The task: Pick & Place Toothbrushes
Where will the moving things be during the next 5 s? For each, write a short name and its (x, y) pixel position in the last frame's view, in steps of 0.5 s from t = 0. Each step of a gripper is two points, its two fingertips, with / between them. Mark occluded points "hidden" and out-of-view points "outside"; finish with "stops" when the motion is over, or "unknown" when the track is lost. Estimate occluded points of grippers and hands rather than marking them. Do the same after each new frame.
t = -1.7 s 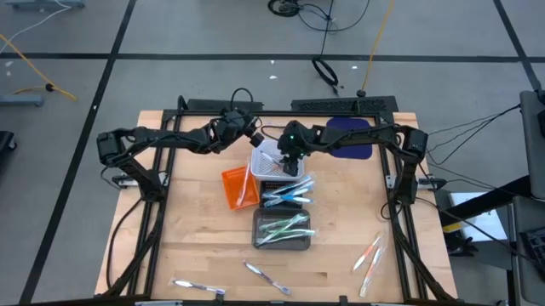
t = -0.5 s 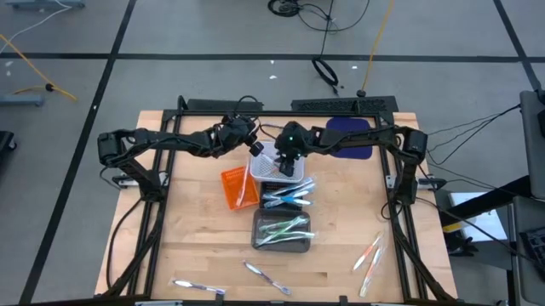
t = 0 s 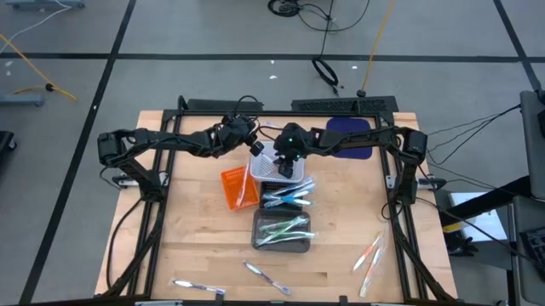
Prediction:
wrapped purple toothbrush: (278, 164) (276, 162) (276, 162) (277, 162) (276, 162) (276, 159) (281, 156) (282, 157) (284, 156) (287, 155) (290, 153)
robot's left gripper: (254, 125)/(258, 129) (254, 125)/(258, 129) (254, 125)/(258, 129) (254, 125)/(258, 129) (254, 125)/(258, 129) (254, 124)/(258, 129) (254, 124)/(258, 129) (254, 124)/(258, 129) (254, 124)/(258, 129) (253, 124)/(257, 128) (265, 138)/(268, 143)
robot's right gripper: (273, 162)/(275, 155) (272, 164)/(274, 156) (274, 162)/(275, 158) (274, 153)/(274, 153) (273, 161)/(275, 155) (272, 164)/(276, 154) (279, 165)/(282, 157) (283, 162)/(284, 161) (280, 155)/(280, 155) (282, 148)/(282, 148) (291, 150)/(291, 150)

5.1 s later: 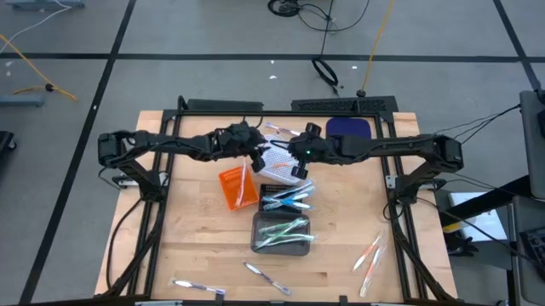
wrapped purple toothbrush: (290, 152) (296, 150) (308, 152) (326, 163) (332, 170) stops
robot's left gripper: (268, 142)/(270, 147) (276, 154)/(277, 160) (280, 160)/(281, 166) (279, 163)/(279, 169) (277, 161)/(278, 166) (274, 163)/(275, 168) (277, 163)/(278, 169) (269, 149)/(271, 154) (241, 154)/(245, 158) stops
robot's right gripper: (292, 149)/(292, 149) (300, 145)/(300, 145) (315, 142)/(315, 142) (330, 160)/(330, 160) (329, 170)/(333, 163) (325, 169)/(329, 162) stops

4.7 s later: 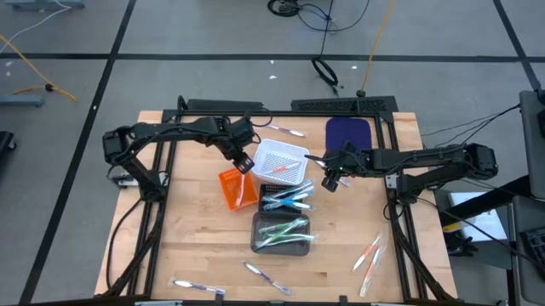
wrapped orange toothbrush: (242, 181) (240, 181) (239, 180) (237, 176) (235, 164) (258, 142) (275, 145) (280, 153) (286, 162) stops
robot's left gripper: (241, 159)/(244, 163) (241, 158)/(244, 162) (245, 161)/(249, 164) (247, 163)/(247, 163) (242, 151)/(242, 151) (260, 126)/(260, 126) (275, 139)/(275, 139) (274, 143)/(276, 147) (271, 140)/(273, 146) (257, 144)/(260, 149) (253, 143)/(256, 149)
robot's right gripper: (322, 167)/(326, 161) (322, 167)/(326, 161) (322, 167)/(326, 161) (322, 167)/(326, 161) (321, 167)/(325, 160) (321, 167)/(324, 160) (323, 168)/(327, 161) (326, 167)/(329, 161) (332, 170)/(336, 164) (333, 176)/(337, 170) (337, 175)/(337, 175)

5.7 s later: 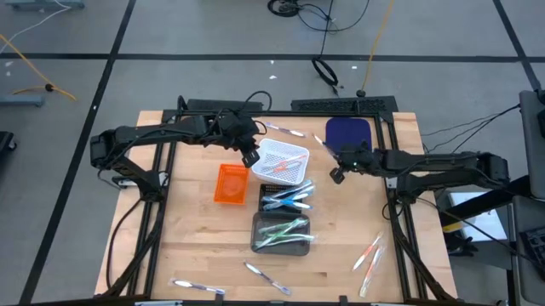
wrapped purple toothbrush: (328, 149) (305, 140) (301, 140) (300, 142) (299, 143) (297, 144) (296, 145) (286, 148) (253, 152) (234, 166) (232, 177)
robot's left gripper: (256, 141)/(259, 147) (277, 137)/(279, 142) (291, 135)/(291, 141) (293, 133)/(294, 140) (296, 136)/(297, 143) (301, 135)/(301, 143) (302, 139)/(302, 141) (294, 139)/(294, 141) (256, 145)/(257, 146) (246, 157)/(247, 158) (242, 165)/(243, 166)
robot's right gripper: (335, 157)/(335, 157) (312, 149)/(312, 149) (304, 149)/(304, 149) (300, 151)/(300, 151) (299, 153)/(299, 153) (299, 153)/(299, 153) (299, 153)/(299, 153) (298, 154)/(299, 151) (298, 158)/(300, 151) stops

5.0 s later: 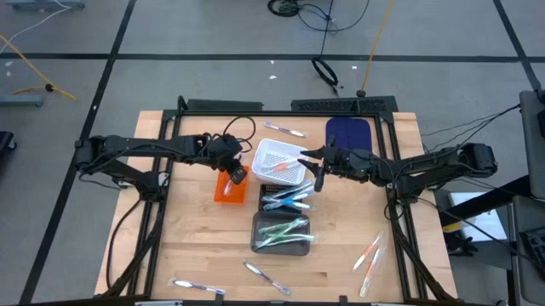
wrapped purple toothbrush: (284, 129) (284, 129) (284, 129) (284, 129) (284, 129) (284, 129) (284, 129) (285, 130) (289, 129) (293, 122) (286, 117)
robot's left gripper: (242, 165)/(243, 166) (239, 165)/(242, 169) (248, 158)/(252, 164) (249, 158)/(253, 164) (251, 157)/(254, 163) (251, 157)/(254, 163) (251, 157)/(255, 163) (252, 156)/(256, 162) (252, 156)/(256, 162) (252, 156)/(256, 162) (262, 150)/(265, 157)
robot's right gripper: (298, 158)/(300, 152) (298, 158)/(300, 152) (304, 142)/(307, 138) (308, 134)/(311, 130) (308, 142)/(311, 137) (305, 139)/(308, 134) (305, 137)/(308, 130) (304, 139)/(307, 131) (310, 138)/(310, 137) (314, 128)/(314, 128) (308, 126)/(308, 126)

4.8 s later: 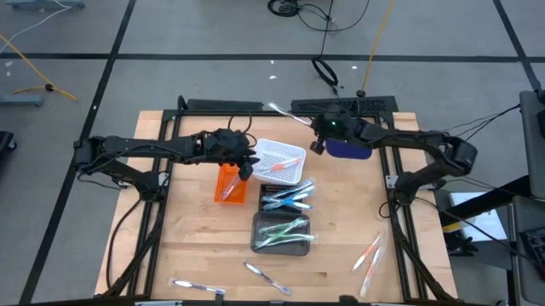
wrapped purple toothbrush: (291, 116) (278, 118) (267, 130) (268, 136) (269, 139) (264, 146) (242, 172) (237, 178) stops
robot's left gripper: (256, 154)/(259, 160) (271, 141)/(274, 148) (273, 136)/(275, 144) (274, 135)/(277, 145) (276, 140)/(276, 141) (274, 145)/(274, 145) (245, 161)/(245, 161) (232, 173)/(232, 173) (229, 181)/(229, 181) (229, 180)/(231, 182) (229, 174)/(233, 179)
robot's right gripper: (311, 125)/(311, 125) (301, 132)/(301, 132) (292, 143)/(292, 143) (291, 147)/(291, 147) (292, 148)/(292, 148) (292, 152)/(293, 146) (293, 161)/(295, 151) (293, 172)/(294, 163) (294, 175)/(295, 166) (294, 175)/(296, 166) (297, 180)/(298, 172)

